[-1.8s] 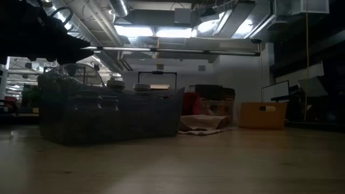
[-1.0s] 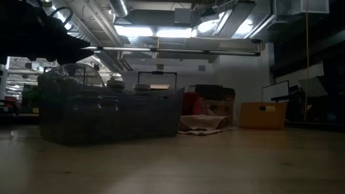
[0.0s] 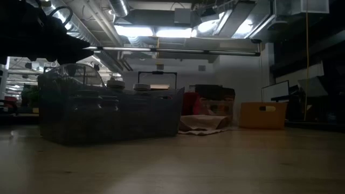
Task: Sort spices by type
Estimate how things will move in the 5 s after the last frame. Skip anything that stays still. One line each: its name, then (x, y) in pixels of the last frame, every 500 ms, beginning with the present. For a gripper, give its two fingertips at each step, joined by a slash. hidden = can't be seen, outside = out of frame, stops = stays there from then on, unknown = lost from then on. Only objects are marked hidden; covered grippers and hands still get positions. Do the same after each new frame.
dark rectangular spice tin: hidden hidden hidden hidden hidden hidden hidden hidden hidden (299, 113) (251, 98)
robot's right gripper: outside outside outside outside outside outside outside outside outside (307, 117)/(306, 117) (232, 101)/(234, 103)

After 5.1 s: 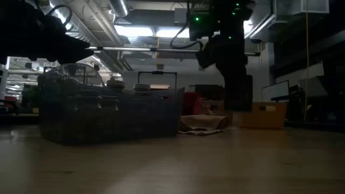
dark rectangular spice tin: (239, 94) (243, 76) (249, 84) (255, 99) (255, 114) stops
robot's left gripper: (93, 54)/(89, 48) (93, 53)/(89, 47) (93, 53)/(89, 47) (93, 53)/(89, 47) (93, 53)/(89, 47) (93, 53)/(89, 47) (92, 51)/(87, 47) (93, 49)/(89, 46) (94, 58)/(90, 54) stops
robot's right gripper: (229, 95)/(231, 97) (236, 77)/(237, 78) (249, 80)/(249, 80) (250, 99)/(251, 99) (253, 103)/(254, 102) (246, 94)/(248, 93) (245, 60)/(249, 61) (228, 49)/(229, 56) (231, 70)/(232, 76) (242, 88)/(243, 93) (251, 87)/(251, 92)

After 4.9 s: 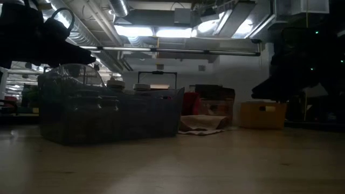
robot's left gripper: (95, 60)/(90, 55) (95, 60)/(90, 55) (95, 60)/(90, 55) (95, 60)/(90, 56) (86, 53)/(78, 48) (93, 58)/(88, 54) (92, 62)/(87, 58) stops
robot's right gripper: (251, 88)/(250, 93) (255, 81)/(254, 86) (260, 80)/(259, 85) (259, 84)/(260, 86) (259, 84)/(260, 87) (259, 84)/(260, 87) (259, 84)/(260, 87) (259, 84)/(260, 87) (261, 77)/(260, 81) (262, 65)/(260, 70) (264, 55)/(262, 60)

